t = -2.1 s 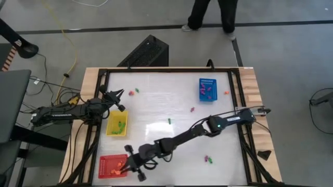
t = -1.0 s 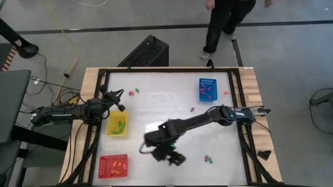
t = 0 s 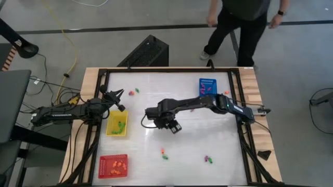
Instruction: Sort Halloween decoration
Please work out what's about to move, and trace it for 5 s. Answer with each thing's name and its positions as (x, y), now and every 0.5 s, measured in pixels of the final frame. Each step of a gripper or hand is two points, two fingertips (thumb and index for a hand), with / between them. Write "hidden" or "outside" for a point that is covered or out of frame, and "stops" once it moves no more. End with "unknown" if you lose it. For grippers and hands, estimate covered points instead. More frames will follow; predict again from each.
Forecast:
small green toy: hidden hidden hidden hidden hidden hidden (115, 132) (117, 127) (120, 125) stops
hand on the left: (215, 24)/(211, 27) (271, 44)/(265, 46) (288, 61)/(282, 62) outside outside outside (298, 28)/(293, 29) (285, 36)/(281, 36) (275, 70)/(270, 71) (287, 143)/(289, 146) outside
hand on the right: (270, 25)/(271, 29) (326, 24)/(328, 26) outside outside outside outside outside outside outside outside outside
robot's right gripper: (172, 125)/(169, 120) (171, 126)/(167, 122) (174, 124)/(169, 120) (172, 122)/(169, 119) (166, 121)/(165, 120) (132, 133)/(131, 131) (112, 129)/(112, 128) (115, 128)/(115, 124) (124, 130)/(122, 122) (163, 112)/(160, 104) (162, 89)/(162, 83)

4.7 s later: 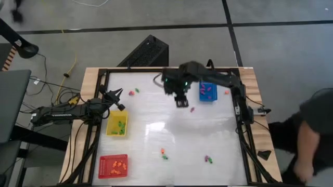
small orange toy: (132, 93) (132, 93) (132, 93) (132, 93) (132, 92) (132, 92) (132, 91) (138, 100) (147, 110) (167, 115) (186, 121)
robot's right gripper: (177, 101)/(176, 94) (144, 90)/(145, 85) (131, 97)/(134, 92) (129, 95)/(131, 89) (131, 95)/(132, 90) (133, 94)/(134, 91) (133, 92)/(133, 92) (134, 94)/(134, 94) (150, 116)/(150, 116) (185, 147)/(185, 147) (197, 132)/(197, 132)

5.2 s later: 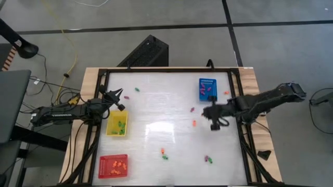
small orange toy: (194, 123) (193, 123) (193, 123) (193, 123) (193, 123) (190, 124) (181, 125) (162, 135) (132, 153) (119, 162) (119, 164)
robot's left gripper: (122, 88)/(123, 89) (122, 88)/(123, 89) (122, 88)/(123, 89) (123, 89)/(123, 89) (130, 97)/(130, 98) (132, 103)/(132, 104) (133, 107)/(133, 108) stops
robot's right gripper: (202, 114)/(202, 114) (198, 115)/(199, 112) (194, 120)/(195, 115) (196, 118)/(199, 113) (189, 122)/(193, 118) (190, 123)/(193, 120) (190, 122)/(191, 121) (158, 135)/(158, 133) (128, 155)/(127, 153) (119, 162)/(118, 161) (120, 167)/(117, 161)

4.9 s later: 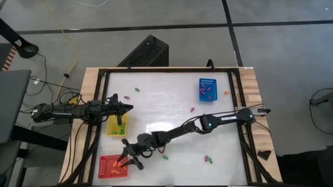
hand on the left: outside (300, 117)/(292, 114) (283, 101)/(278, 101) (274, 92)/(270, 92) outside (298, 138)/(292, 137) (299, 136)/(295, 134) (301, 140)/(297, 139) stops
hand on the right: outside outside (290, 163)/(287, 167) (305, 148)/(303, 152) (313, 157)/(311, 162) outside outside outside outside outside outside
robot's left gripper: (133, 106)/(133, 107) (133, 106)/(133, 107) (133, 106)/(133, 107) (133, 107)/(133, 108) (133, 108)/(133, 109) (138, 108)/(138, 108) (144, 100)/(145, 100) (129, 92)/(132, 95) (127, 92)/(130, 97) (127, 94)/(129, 99) (131, 95)/(131, 95)
robot's right gripper: (120, 167)/(117, 161) (121, 161)/(117, 154) (151, 135)/(149, 129) (184, 120)/(184, 116) (205, 108)/(206, 104) (215, 94)/(217, 91) (218, 92)/(221, 89) (208, 98)/(210, 95) (206, 100)/(208, 97) stops

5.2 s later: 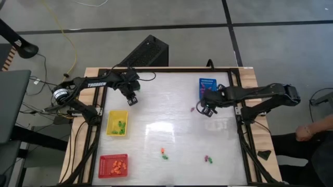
robot's left gripper: (135, 96)/(135, 96) (173, 106)/(173, 106) (202, 93)/(202, 93) (208, 89)/(208, 90) (206, 87)/(207, 91) (182, 80)/(183, 85) (159, 98)/(158, 103) (145, 106)/(146, 112) (143, 112)/(142, 118) (142, 119)/(141, 125) (142, 121)/(140, 127)
robot's right gripper: (208, 101)/(210, 98) (204, 110)/(207, 107) (205, 111)/(208, 108) (205, 111)/(208, 108) (205, 111)/(208, 109) (203, 114)/(206, 111) (194, 117)/(196, 113) (189, 116)/(191, 110) (173, 143)/(173, 137) (163, 162)/(163, 156) (166, 160)/(167, 154)

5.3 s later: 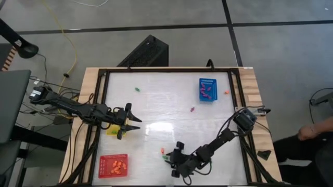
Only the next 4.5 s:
small green toy: (165, 157) (165, 156) (158, 145) (150, 131) (147, 125) (147, 123) (146, 122) (143, 118) (140, 115) hidden
robot's left gripper: (142, 121)/(140, 127) (142, 122)/(140, 127) (141, 124)/(140, 129) (145, 122)/(145, 125) (147, 121)/(147, 124) (147, 121)/(147, 124) (147, 122)/(147, 122) (148, 120)/(147, 120) (128, 113)/(128, 113) (119, 116)/(120, 118)
robot's right gripper: (165, 160)/(167, 154) (166, 156)/(166, 154) (160, 149)/(160, 147) (150, 130)/(151, 129) (149, 125)/(149, 123) (148, 121)/(148, 119) (148, 121)/(148, 119) (149, 126)/(149, 119) (174, 149)/(174, 140) (196, 162)/(198, 153)

